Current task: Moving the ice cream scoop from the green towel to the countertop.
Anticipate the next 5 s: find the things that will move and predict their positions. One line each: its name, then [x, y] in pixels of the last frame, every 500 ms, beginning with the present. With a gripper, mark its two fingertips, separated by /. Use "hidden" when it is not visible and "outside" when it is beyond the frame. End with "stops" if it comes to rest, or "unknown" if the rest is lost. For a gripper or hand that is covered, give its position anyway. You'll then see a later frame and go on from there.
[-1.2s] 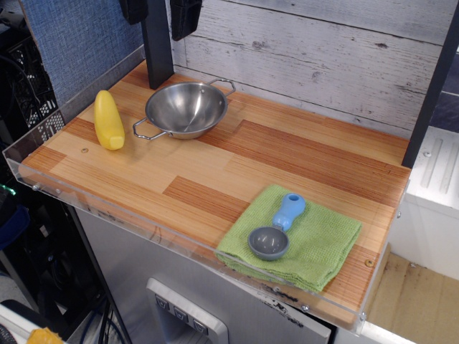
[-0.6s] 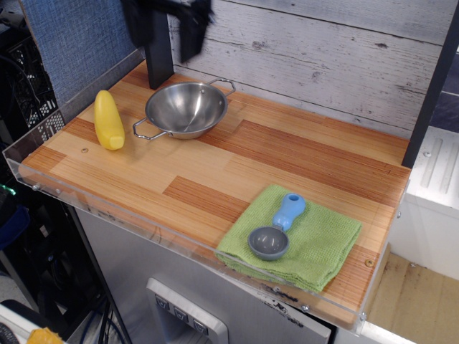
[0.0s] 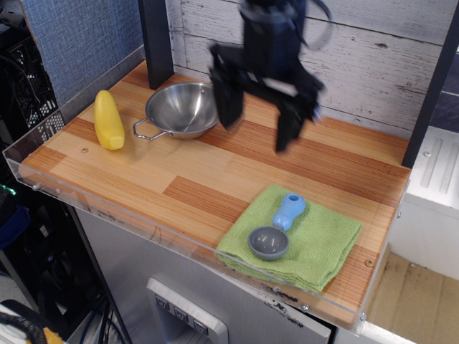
blue and gray ice cream scoop: [277, 229] [277, 229] [277, 229] [283, 230] [283, 202] [268, 167] [193, 147] [161, 159] [142, 167] [144, 170] [147, 173]
black robot gripper: [227, 128]/[282, 152] [261, 185]/[317, 211] [264, 215]/[318, 242] [272, 229]/[305, 247] [273, 201]/[302, 215] [259, 166]/[289, 179] [185, 147]/[213, 161] [156, 159]/[180, 170] [138, 167]/[160, 177] [137, 162]/[161, 173] [136, 128]/[172, 140]

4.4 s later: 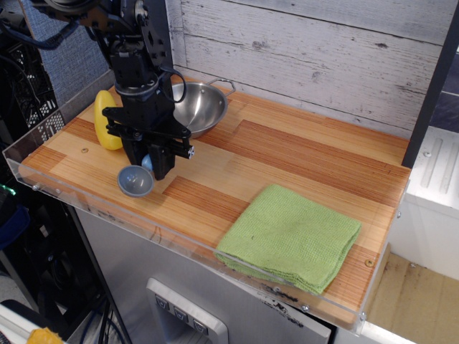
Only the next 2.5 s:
blue and gray ice cream scoop: [143, 170] [147, 172] [150, 175] stops
black robot gripper: [137, 169]/[159, 180] [136, 135]/[170, 147] [135, 100]/[181, 114] [134, 86]/[183, 102] [131, 87]/[178, 104] [132, 88]/[178, 104]

